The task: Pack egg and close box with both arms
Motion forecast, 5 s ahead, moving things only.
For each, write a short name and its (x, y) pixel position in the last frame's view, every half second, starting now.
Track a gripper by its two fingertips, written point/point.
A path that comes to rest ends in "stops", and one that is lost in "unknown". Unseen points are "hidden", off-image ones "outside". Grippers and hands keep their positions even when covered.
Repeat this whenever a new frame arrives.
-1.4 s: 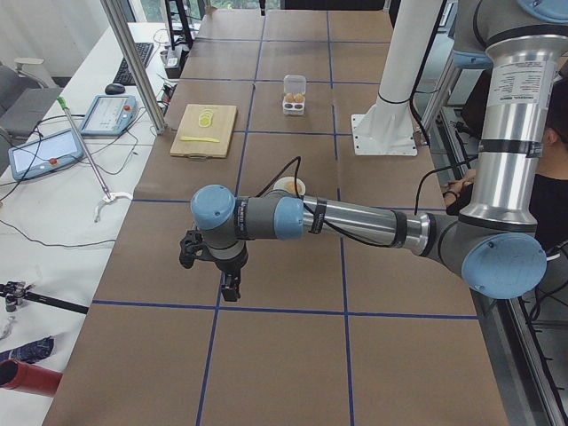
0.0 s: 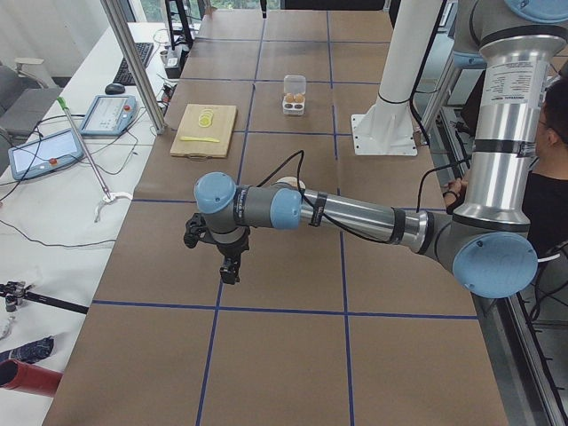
robot's left gripper: (236, 280)/(246, 251) (251, 237)/(265, 215) (273, 198)/(285, 178) (280, 191)/(289, 174) (286, 194)/(294, 178) (285, 194)/(292, 180) (284, 196)/(290, 182) (286, 196)/(293, 183) (287, 197)/(294, 184) stops

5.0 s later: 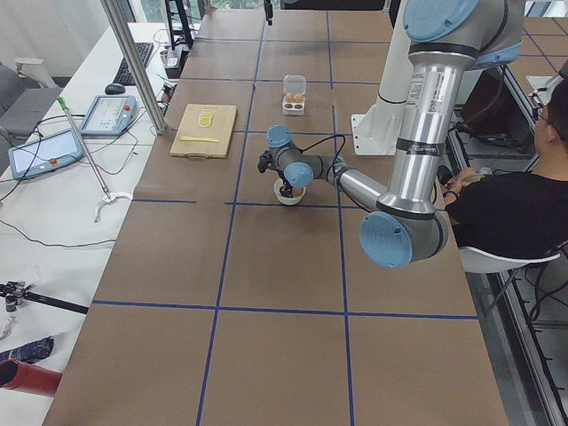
brown egg: (297, 191) (297, 191) (297, 191) (295, 187) (288, 173) (283, 164) hidden hidden hidden hidden (288, 102)
robot's left gripper: (291, 198)/(297, 184) (290, 198)/(295, 186) (291, 197)/(295, 188) (291, 196)/(295, 187) (283, 187)/(287, 179) (277, 159)/(280, 151) (290, 126)/(290, 117) (293, 106)/(290, 97) stops

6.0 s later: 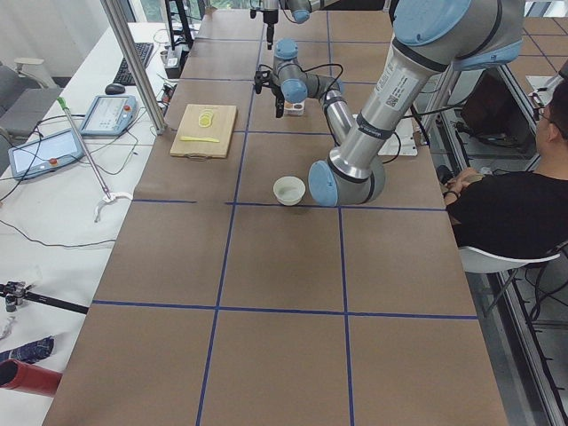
robot's left gripper: (278, 118)/(278, 105) (255, 139)/(259, 125) (240, 154)/(247, 140) (236, 187)/(245, 172) (225, 241)/(239, 223) (207, 288)/(227, 262) (226, 314)/(240, 284) (256, 317)/(263, 285) (265, 317)/(271, 284) (240, 296)/(247, 264) (237, 299)/(246, 268)
robot's right gripper: (271, 50)/(272, 45) (286, 87)/(288, 81) (284, 100)/(288, 93) (279, 70)/(284, 65) (270, 34)/(272, 29) (265, 12)/(265, 6) (269, 7)/(267, 1) (271, 8)/(270, 2) (273, 14)/(271, 7) stops

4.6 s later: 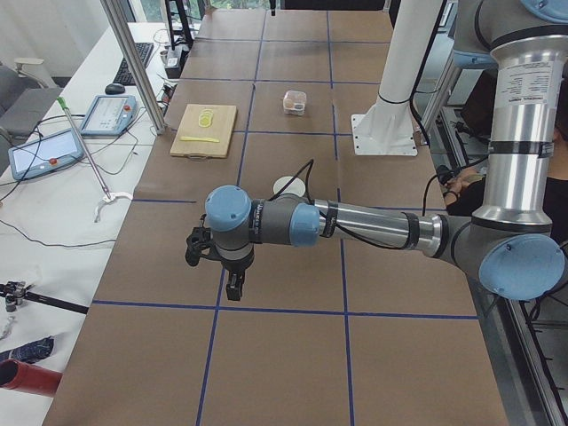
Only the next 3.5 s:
robot's left gripper: (238, 295)/(245, 263) (236, 301)/(247, 269) (238, 303)/(248, 271) (246, 305)/(255, 273) (253, 307)/(262, 275) (253, 309)/(263, 279) (253, 314)/(263, 284) (254, 315)/(264, 285)

